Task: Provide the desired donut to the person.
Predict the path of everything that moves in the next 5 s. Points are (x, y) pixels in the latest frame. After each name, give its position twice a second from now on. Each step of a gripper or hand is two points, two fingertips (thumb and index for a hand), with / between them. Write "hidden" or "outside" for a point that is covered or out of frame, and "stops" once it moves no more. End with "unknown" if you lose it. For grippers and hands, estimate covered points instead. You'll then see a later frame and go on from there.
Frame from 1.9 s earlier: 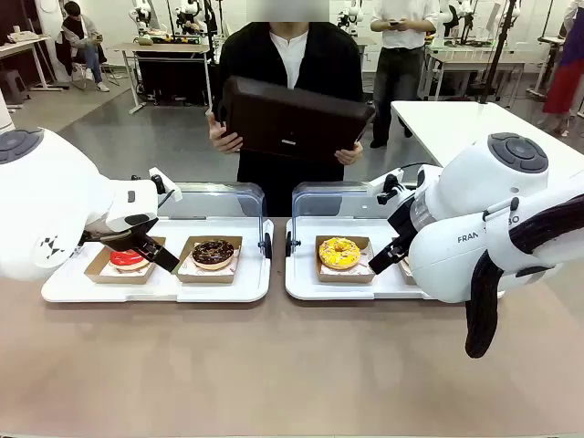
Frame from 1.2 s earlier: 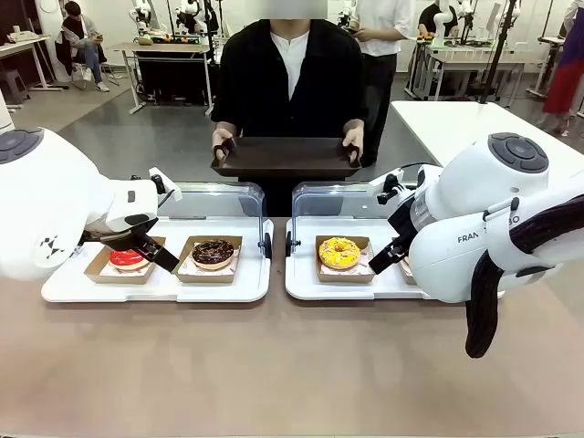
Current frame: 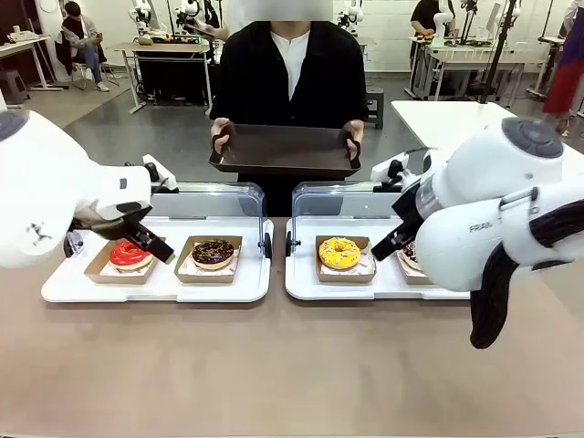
hand on the left: (227, 121)/(219, 149) (228, 122)/(219, 149) (232, 124)/(222, 147) (233, 124)/(222, 148) (231, 125)/(220, 148) (228, 125)/(219, 149) (226, 126)/(217, 150) (226, 125)/(217, 148) (226, 124)/(217, 146) (224, 128)/(217, 144) (229, 134)/(220, 150)
robot's left gripper: (169, 260)/(139, 239) (113, 233)/(85, 209) (83, 193)/(50, 167) (83, 192)/(50, 166) (64, 164)/(51, 155) (7, 113)/(15, 122) outside outside outside outside outside
robot's right gripper: (408, 233)/(377, 253) (455, 192)/(420, 220) (488, 187)/(451, 218) (489, 185)/(451, 217) (486, 172)/(466, 187) (528, 94)/(534, 93) (535, 83)/(569, 78) (550, 106)/outside (548, 115)/outside (548, 118)/outside (545, 120)/(582, 122)

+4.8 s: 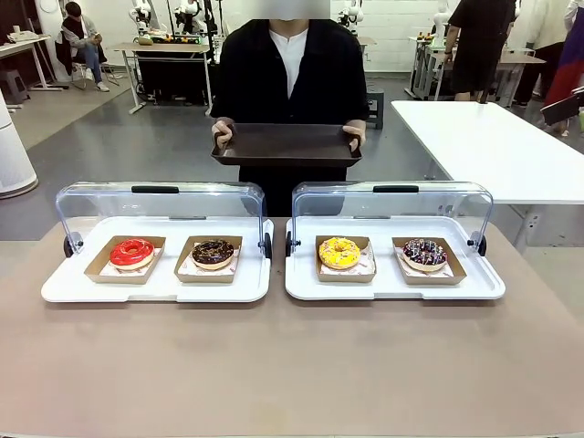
dark serving tray with handles: (287, 145) (289, 144) (292, 142) (294, 141) (290, 138) (287, 139) (290, 137) (293, 136) stops
hand on the left: (230, 132)/(221, 146) (228, 136)/(220, 155) (226, 140)/(218, 164) (223, 143)/(217, 171) (217, 142)/(214, 168) (211, 142)/(208, 170) (214, 142)/(211, 169) stops
hand on the right: (344, 129)/(353, 150) (347, 127)/(356, 148) (350, 126)/(358, 147) (351, 125)/(360, 146) (347, 122)/(356, 145) (345, 122)/(354, 145) (348, 120)/(357, 143) (352, 120)/(360, 142) stops
robot's left gripper: outside outside outside outside outside outside outside/(24, 115) (73, 195)/(96, 174) (132, 231)/(145, 203) (132, 234)/(145, 206) (138, 236)/(151, 209)

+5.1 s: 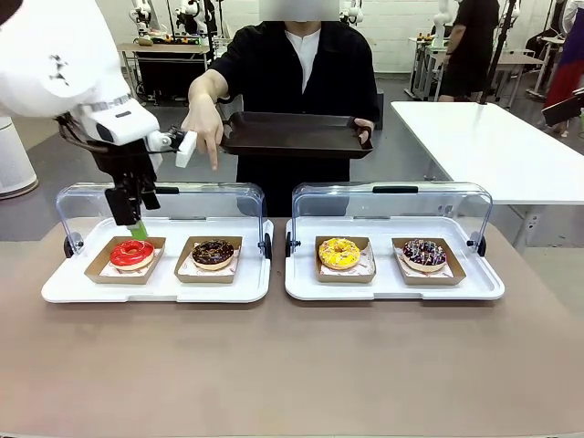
robot's left gripper: (145, 240)/(158, 212) (175, 262)/(186, 234) (181, 282)/(192, 253) (181, 288)/(192, 260) (183, 288)/(194, 260) (182, 288)/(193, 260) (182, 290)/(192, 262) (184, 289)/(191, 269) (187, 284)/(189, 277) stops

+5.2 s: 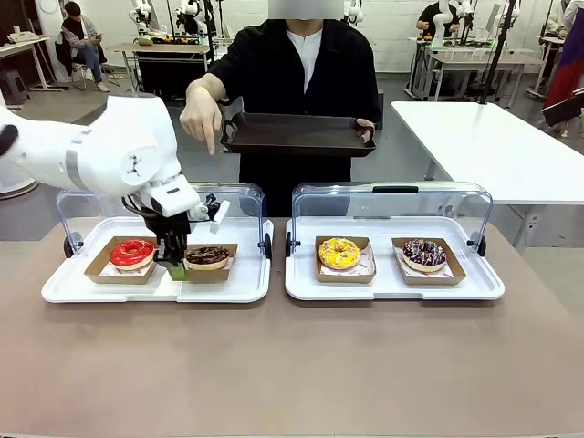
chocolate donut in a cardboard box: (204, 262) (170, 243) (144, 183) (154, 159) (164, 135) (164, 135) (164, 135) (182, 96) (224, 96) (236, 116) (243, 137)
dark serving tray with handles: (299, 134) (297, 138) (297, 140) (295, 138) (294, 137) (287, 141) (276, 164) (276, 168) (276, 166) (275, 163) (272, 161)
hand on the left: (217, 129)/(212, 154) (208, 110)/(204, 116) (237, 114)/(226, 138) (234, 119)/(224, 138) (230, 123)/(221, 138) (218, 125)/(206, 138) (203, 129)/(192, 154) (200, 142)/(189, 156) (193, 141)/(186, 155) (191, 137)/(185, 154) (189, 135)/(184, 152)
hand on the right: (358, 121)/(365, 141) (357, 123)/(365, 143) (356, 126)/(364, 146) (356, 122)/(364, 144) (357, 119)/(363, 141) (349, 120)/(363, 146) (356, 144)/(368, 170) (355, 148)/(367, 164) (354, 144)/(369, 159) (352, 141)/(368, 157) (349, 140)/(365, 156)
robot's left gripper: (180, 276)/(180, 276) (135, 251)/(135, 251) (113, 193)/(113, 193) (133, 140)/(133, 140) (135, 140)/(136, 139) (136, 140)/(136, 139) (136, 140)/(136, 139) (149, 102)/(149, 102) (201, 96)/(201, 96) (216, 116)/(216, 116) (221, 137)/(222, 137)

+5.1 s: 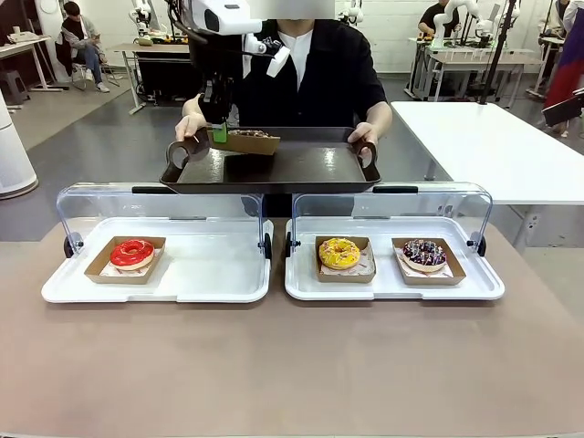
chocolate donut in a cardboard box: (244, 141) (239, 150) (237, 155) (236, 158) (236, 157) (239, 155) (241, 154) (240, 155) (238, 157) (240, 158) (243, 154)
robot's left gripper: (222, 140)/(222, 140) (216, 152)/(216, 152) (214, 161)/(214, 161) (207, 166)/(219, 151) (207, 167)/(218, 152) (205, 165)/(218, 150) (201, 153)/(214, 137) (163, 129)/(180, 112) (130, 142)/(146, 123) (130, 142)/(146, 123) (99, 132)/(115, 111)

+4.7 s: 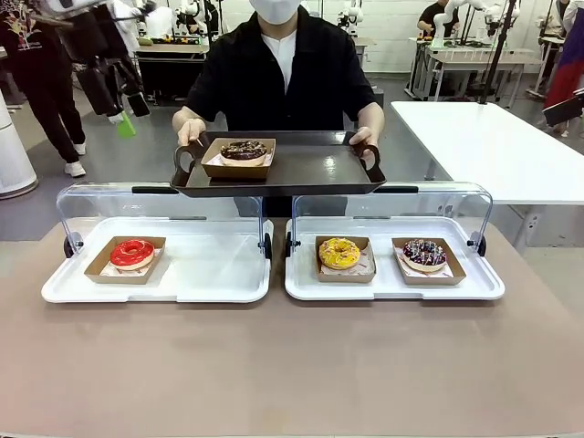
chocolate donut in a cardboard box: (240, 159) (246, 151) (251, 144) (255, 138) (253, 136) (250, 135) (247, 135) stops
dark serving tray with handles: (278, 164) (281, 156) (283, 149) (284, 142) (282, 141) (279, 140) (275, 140) stops
hand on the left: (193, 139)/(187, 153) (203, 135)/(197, 150) (212, 132)/(208, 147) (220, 129)/(216, 145) (218, 127)/(214, 143) (217, 125)/(211, 142) (212, 124)/(207, 141) stops
hand on the right: (350, 142)/(368, 160) (347, 139)/(362, 155) (344, 136)/(357, 150) (343, 133)/(352, 146) (349, 130)/(349, 144) (355, 127)/(346, 142) (349, 130)/(342, 150) (340, 134)/(338, 162) (336, 136)/(336, 166) stops
robot's left gripper: (129, 138)/(144, 118) (73, 144)/(93, 121) (12, 175)/(44, 150) (3, 178)/(37, 154) stops
robot's right gripper: (548, 119)/outside (548, 120)/outside (548, 120)/outside (548, 120)/outside (548, 120)/outside (548, 120)/outside (548, 120)/outside (548, 120)/outside (548, 120)/outside (510, 129)/(543, 140) (437, 173)/(461, 197)

